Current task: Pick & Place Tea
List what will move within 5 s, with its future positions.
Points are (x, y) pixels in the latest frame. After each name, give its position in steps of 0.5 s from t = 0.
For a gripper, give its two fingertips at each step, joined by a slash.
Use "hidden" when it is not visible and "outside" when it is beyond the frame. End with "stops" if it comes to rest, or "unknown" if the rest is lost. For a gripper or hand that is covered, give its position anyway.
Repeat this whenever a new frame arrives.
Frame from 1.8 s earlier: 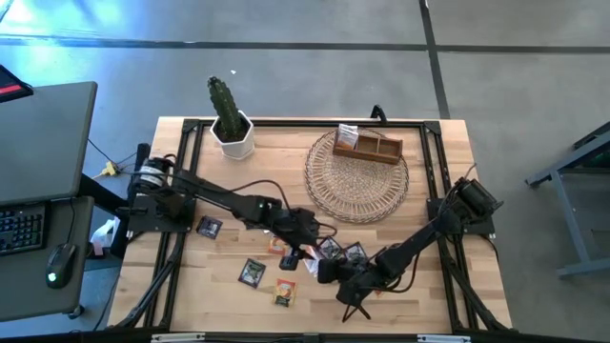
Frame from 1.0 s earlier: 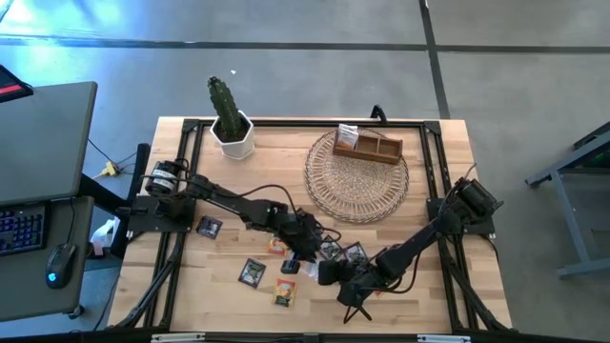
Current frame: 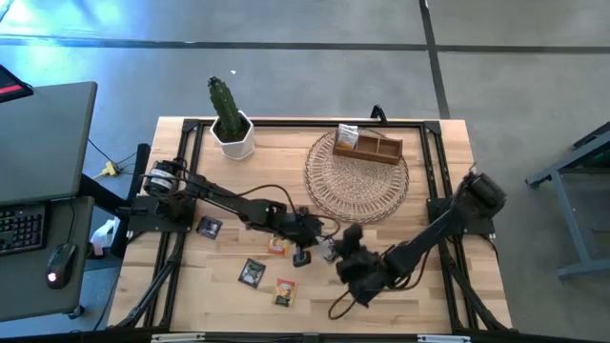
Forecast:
white and orange tea packet: (324, 250) (328, 231) (333, 212) (335, 206) (339, 200) (338, 196) (348, 153) (348, 140) (347, 133) stops
robot's left gripper: (319, 242)/(319, 242) (325, 215)/(325, 215) (329, 205)/(329, 205) (331, 204)/(331, 204) (336, 199)/(336, 199) (330, 191)/(332, 197) (320, 185)/(323, 194) (309, 177)/(313, 186) (307, 176)/(310, 184) (298, 174)/(302, 183) (258, 178)/(263, 185)
robot's right gripper: (334, 241)/(334, 237) (343, 219)/(343, 213) (341, 216)/(341, 205) (339, 208)/(341, 198) (339, 203)/(340, 199) (340, 199)/(340, 199) (351, 155)/(351, 155) (349, 141)/(349, 141) (350, 138)/(351, 136) (353, 132)/(355, 126) (328, 175)/(328, 169)

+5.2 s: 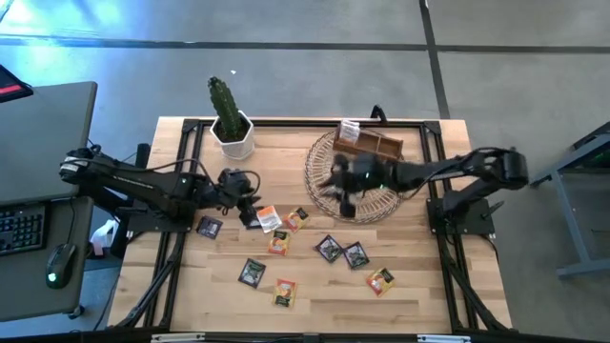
white and orange tea packet: (269, 219) (269, 219) (269, 220) (269, 221) (269, 222) (271, 225) (274, 228) (275, 230) (284, 231) (304, 235) (323, 254)
robot's left gripper: (258, 191)/(262, 198) (260, 198)/(264, 205) (267, 207)/(271, 212) (266, 210)/(270, 215) (268, 213)/(269, 214) (275, 214)/(275, 214) (276, 216)/(277, 216) (276, 215)/(278, 217) (282, 210)/(284, 219) (296, 206)/(296, 215) (307, 215)/(303, 225)
robot's right gripper: (318, 195)/(317, 188) (299, 214)/(297, 204) (299, 216)/(297, 207) (299, 216)/(297, 207) (288, 233)/(285, 225) (283, 235)/(279, 227) (282, 230)/(279, 225) (281, 229)/(281, 229) (285, 231)/(285, 231) (314, 233)/(314, 233) (327, 248)/(327, 248)

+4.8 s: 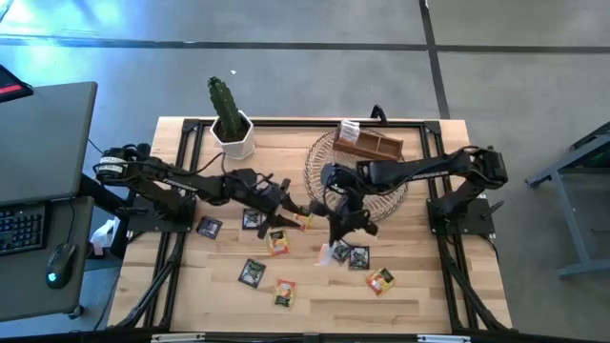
white and orange tea packet: (325, 253) (320, 255) (318, 255) (319, 255) (324, 252) (330, 256) (326, 255) (323, 255) (322, 255) (322, 252) (330, 233)
robot's left gripper: (305, 216)/(301, 226) (318, 232)/(312, 240) (319, 244)/(312, 251) (315, 248)/(309, 253) (324, 236)/(318, 245) (325, 240)/(316, 251) (326, 237)/(318, 249) (324, 242)/(314, 253) (321, 245)/(317, 249) (319, 247)/(319, 247) (330, 230)/(330, 231)
robot's right gripper: (331, 247)/(331, 247) (319, 246)/(319, 246) (323, 248)/(323, 248) (320, 247)/(320, 247) (332, 244)/(332, 244) (329, 247)/(329, 247) (327, 251)/(327, 251) (327, 250)/(327, 250) (326, 249)/(326, 249) (326, 250)/(324, 249) (333, 230)/(329, 224)

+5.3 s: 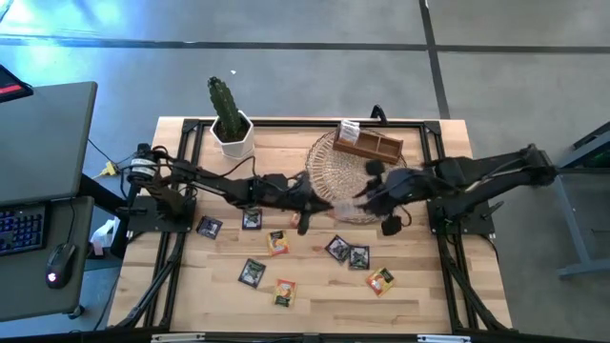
white and orange tea packet: (343, 209) (342, 192) (341, 184) (341, 181) (341, 179) (342, 174) (351, 148) (352, 132) stops
robot's left gripper: (334, 205)/(334, 205) (334, 186)/(334, 186) (333, 183)/(334, 183) (333, 181)/(333, 181) (333, 179)/(333, 179) (332, 176)/(333, 179) (324, 178)/(328, 188) (324, 178)/(328, 188) (322, 180)/(326, 190) (321, 180)/(325, 190) (299, 176)/(303, 186)
robot's right gripper: (355, 206)/(353, 199) (353, 175)/(354, 169) (351, 181)/(351, 175) (352, 177)/(352, 171) (350, 178)/(350, 173) (350, 174)/(351, 173) (365, 147)/(365, 147) (360, 128)/(360, 128) (357, 130)/(357, 129) (355, 130)/(358, 124) (342, 165)/(342, 158)

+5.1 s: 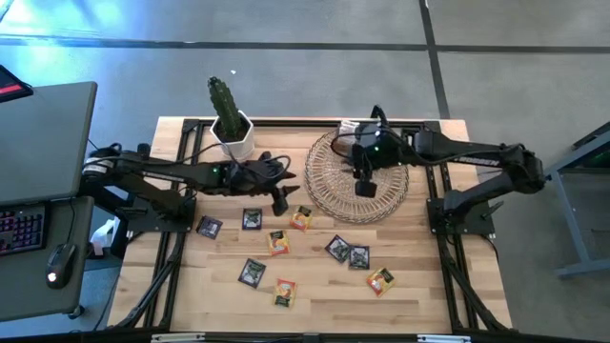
black tea packet: (338, 249) (338, 249) (338, 249) (338, 249) (338, 249) (338, 249) (338, 249) (338, 249) (337, 247) (334, 243) (331, 239)
black tea packet: (359, 257) (359, 257) (359, 257) (359, 257) hidden hidden hidden (359, 260) (352, 256) (345, 248) (340, 240)
robot's left gripper: (296, 176)/(300, 186) (285, 178)/(289, 188) (281, 176)/(285, 186) (283, 181)/(287, 191) (283, 182)/(287, 191) (283, 182)/(287, 191) (283, 182)/(287, 191) (284, 186)/(287, 195) (293, 189)/(295, 199) (293, 192)/(295, 202) (293, 194)/(295, 203)
robot's right gripper: (341, 171)/(341, 164) (339, 219)/(338, 212) (334, 233)/(333, 226) (333, 234)/(331, 227) (333, 236)/(332, 230) (339, 254)/(337, 247) (359, 271)/(357, 265) (364, 273)/(361, 267) (367, 271)/(364, 265) (341, 252)/(340, 246) (327, 240)/(325, 233)

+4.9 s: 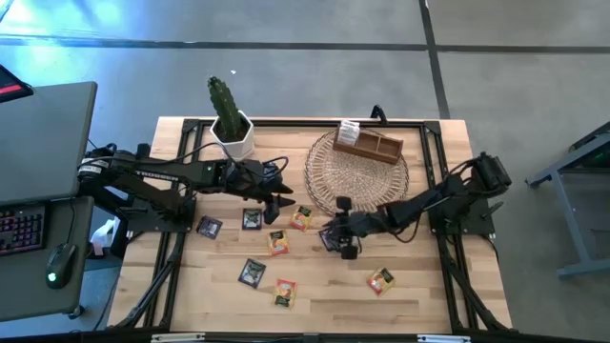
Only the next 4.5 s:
black tea packet: (340, 240) (339, 241) (337, 240) (338, 241) (338, 240) (335, 236) (334, 225) (346, 180) (389, 143) (369, 135)
robot's right gripper: (323, 235)/(323, 228) (334, 240)/(331, 234) (319, 234)/(317, 229) (333, 244)/(327, 236) (333, 244)/(325, 233) (333, 239)/(328, 230) (332, 235)/(331, 232) (337, 174)/(338, 173) (389, 134)/(389, 134) (369, 127)/(370, 127)

